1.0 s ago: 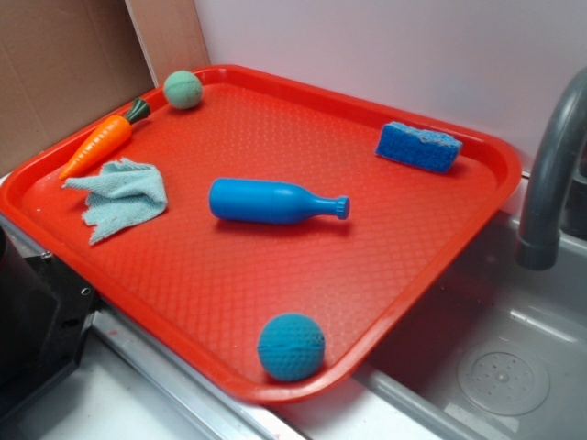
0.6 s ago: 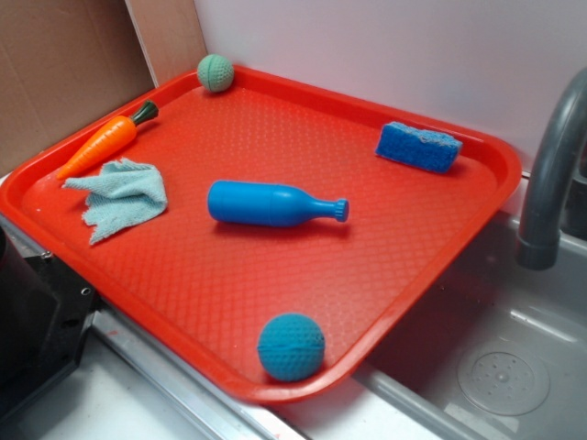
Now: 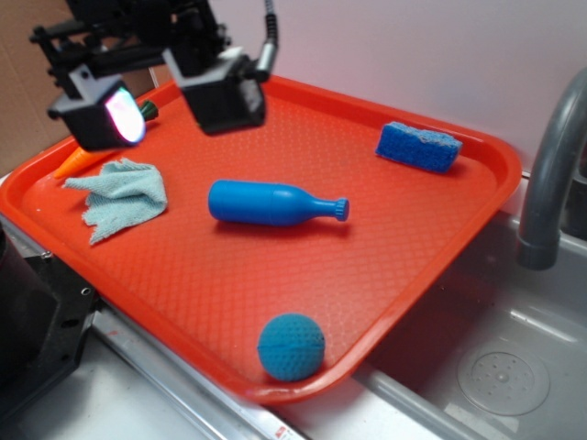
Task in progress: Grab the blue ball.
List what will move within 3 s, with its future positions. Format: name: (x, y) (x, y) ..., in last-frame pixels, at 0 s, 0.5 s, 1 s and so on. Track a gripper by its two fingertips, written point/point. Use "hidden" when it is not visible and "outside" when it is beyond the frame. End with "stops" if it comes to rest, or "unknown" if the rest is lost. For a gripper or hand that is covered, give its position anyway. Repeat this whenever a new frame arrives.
blue ball: (291, 347) (291, 347) (291, 347) (300, 345) (296, 314) (258, 222) (223, 129)
robot's right gripper: (146, 160)/(234, 147) (165, 179)/(256, 159) (248, 300)/(340, 298) (248, 349)/(340, 358) (285, 379)/(370, 399) (259, 238)/(311, 251) (189, 118)/(230, 131)

